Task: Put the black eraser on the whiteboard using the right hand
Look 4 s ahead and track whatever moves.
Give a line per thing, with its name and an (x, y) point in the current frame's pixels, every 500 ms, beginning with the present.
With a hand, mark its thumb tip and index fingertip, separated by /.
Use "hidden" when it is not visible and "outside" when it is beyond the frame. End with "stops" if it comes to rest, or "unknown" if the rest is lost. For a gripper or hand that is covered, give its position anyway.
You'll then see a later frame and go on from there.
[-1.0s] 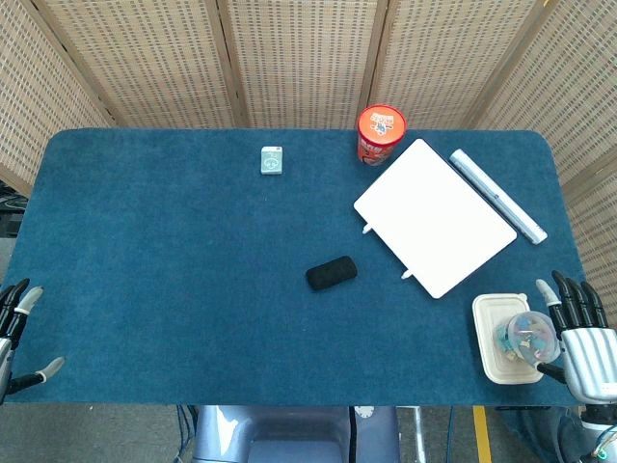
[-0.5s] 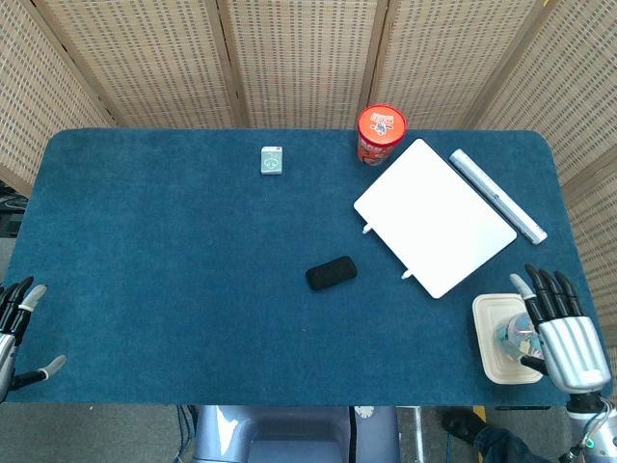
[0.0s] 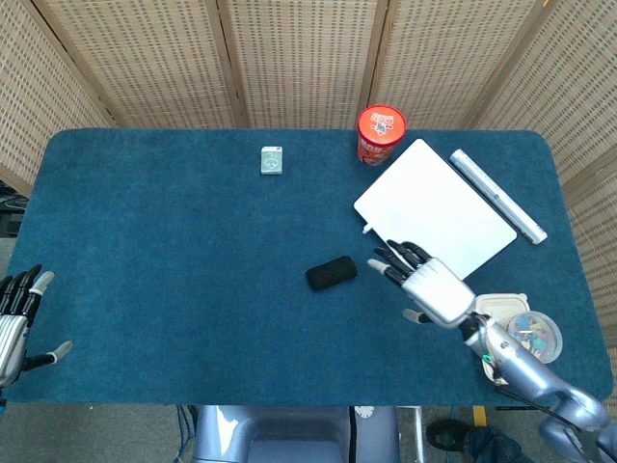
black eraser: (332, 273) (332, 273) (332, 273) (332, 272) (354, 248) (410, 224) (438, 231) stops
left robot hand: (71, 343)/(52, 273) (70, 335)/(51, 265) (70, 331)/(51, 261) (70, 331)/(50, 261) (73, 334)/(55, 264) (76, 338)/(60, 268) (78, 338)/(62, 268) (78, 338)/(62, 268) (73, 339)/(56, 269)
right robot hand: (404, 313)/(368, 261) (344, 303)/(307, 265) (335, 291)/(307, 259) (330, 286)/(309, 258) (353, 263)/(333, 236) (407, 240)/(390, 212) (435, 246)/(419, 211) (438, 252)/(417, 195) (449, 262)/(436, 199)

